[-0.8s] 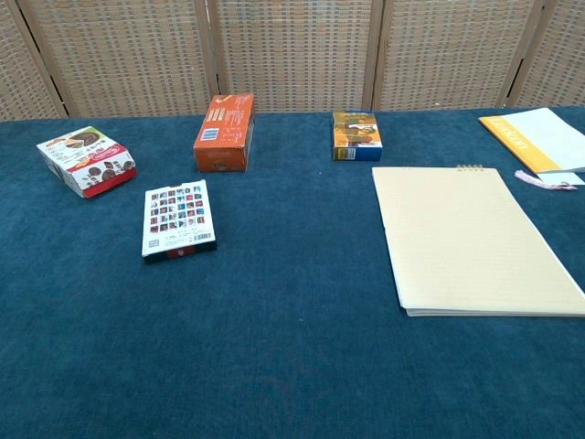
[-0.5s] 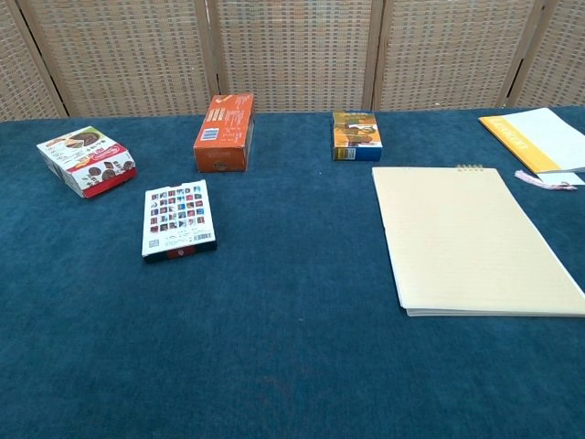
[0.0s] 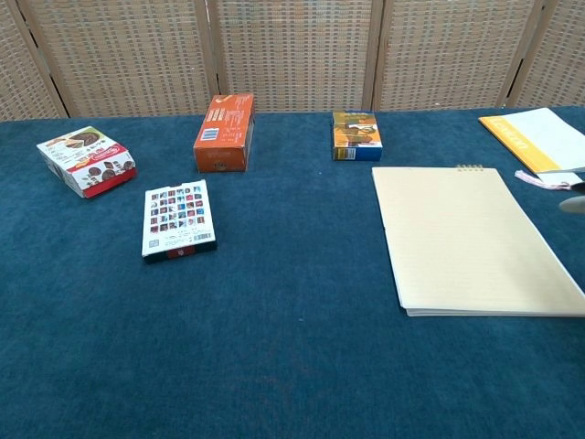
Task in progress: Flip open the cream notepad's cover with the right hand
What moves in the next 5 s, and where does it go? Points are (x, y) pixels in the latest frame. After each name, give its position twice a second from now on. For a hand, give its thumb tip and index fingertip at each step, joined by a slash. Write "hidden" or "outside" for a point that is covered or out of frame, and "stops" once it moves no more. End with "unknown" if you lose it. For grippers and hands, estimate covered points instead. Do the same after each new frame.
cream spiral notepad: (469, 240) (469, 240) (469, 240) (469, 240) (467, 237) (459, 221) (455, 214) (452, 208) (451, 209) (449, 215) (444, 244)
small yellow and blue box: (356, 136) (356, 136) (356, 136) (356, 136) (356, 136) (355, 134) (351, 129) stops
five-fingered robot hand: (583, 280)/(559, 206) (559, 314)/(496, 235) (516, 323)/(454, 252) (504, 316)/(445, 248) (495, 311)/(439, 244) (482, 276)/(433, 214) (472, 255)/(429, 209) (463, 238)/(428, 208) (461, 231)/(445, 218) (461, 224)/(454, 212) (468, 237)/(457, 224)

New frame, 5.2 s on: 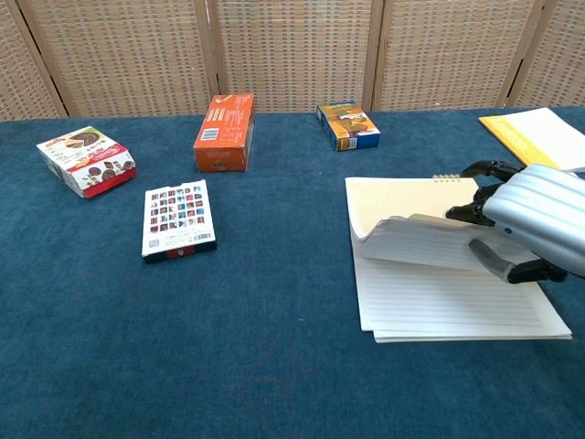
cream spiral notepad: (441, 257) (434, 319) (436, 359) (437, 370) (445, 334) (429, 300) (407, 286) (388, 280) (387, 284) (385, 288) (384, 292)
five-fingered robot hand: (472, 243)/(458, 230) (491, 301)/(459, 290) (533, 366)/(496, 362) (541, 374)/(501, 366) (473, 228)/(441, 219) (391, 144)/(386, 129) (347, 129)/(346, 115) (313, 104)/(312, 91) (403, 113)/(391, 85) (494, 122)/(471, 78) (583, 131)/(550, 71)

